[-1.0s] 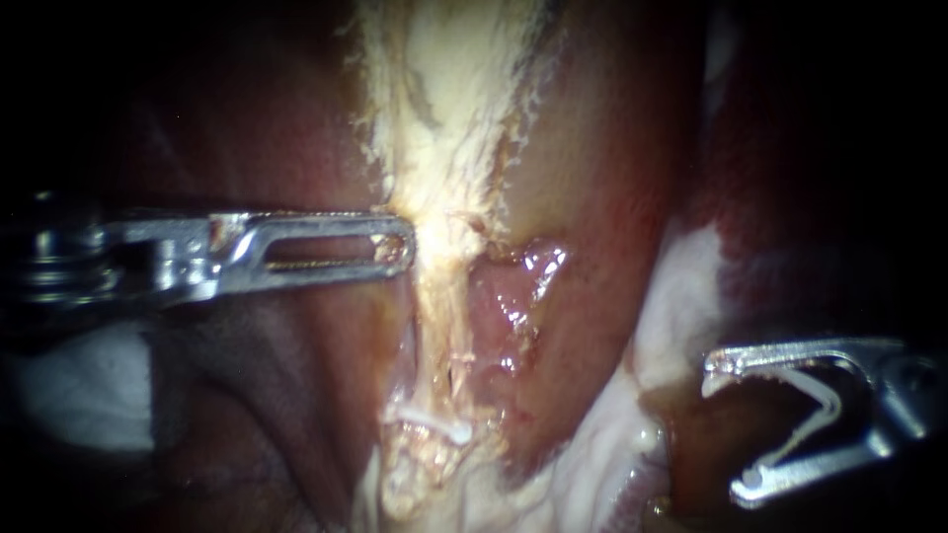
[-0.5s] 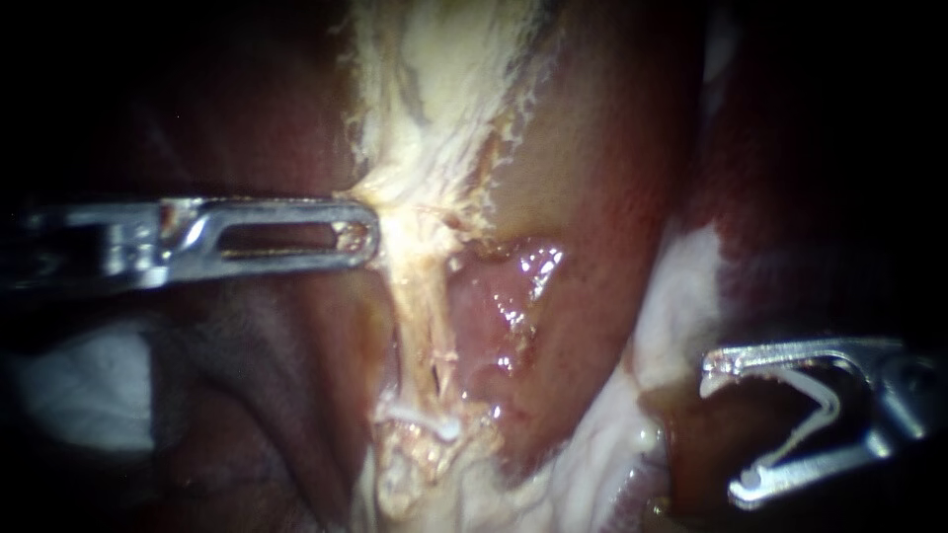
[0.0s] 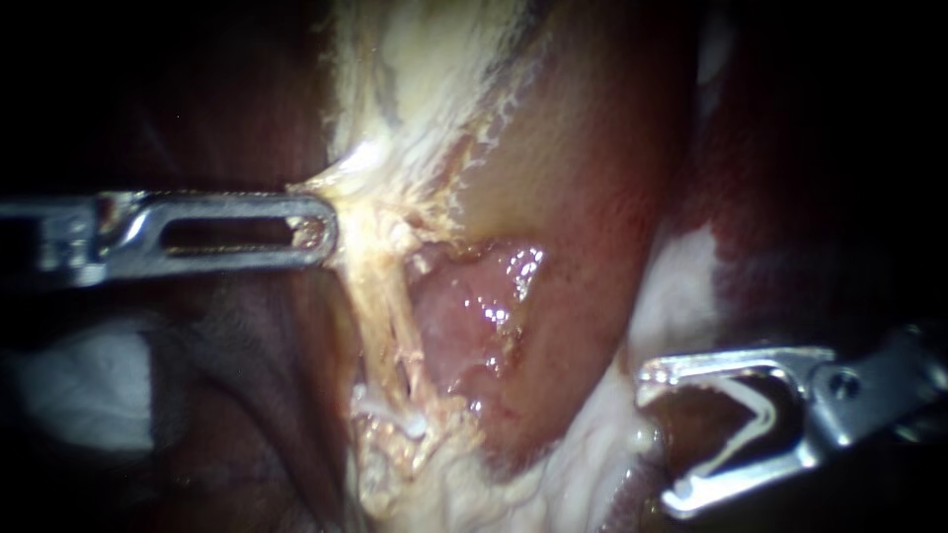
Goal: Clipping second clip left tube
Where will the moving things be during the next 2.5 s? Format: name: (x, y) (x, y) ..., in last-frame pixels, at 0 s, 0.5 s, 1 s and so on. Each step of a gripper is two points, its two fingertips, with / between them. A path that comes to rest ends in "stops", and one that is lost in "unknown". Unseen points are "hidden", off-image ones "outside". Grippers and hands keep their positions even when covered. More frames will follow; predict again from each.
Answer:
white surgical clip: (714, 426) (527, 404) (488, 394) (448, 384) (418, 396) (405, 420)
left gripper: (338, 234)/(332, 227) (335, 237)/(329, 230) (337, 242)/(331, 236) (340, 248)/(334, 242) stops
right gripper: (641, 372)/(667, 506) (461, 352)/(472, 469) (427, 347)/(434, 456) (393, 341)/(395, 443) (376, 350)/(366, 452) (378, 371)/(354, 480)

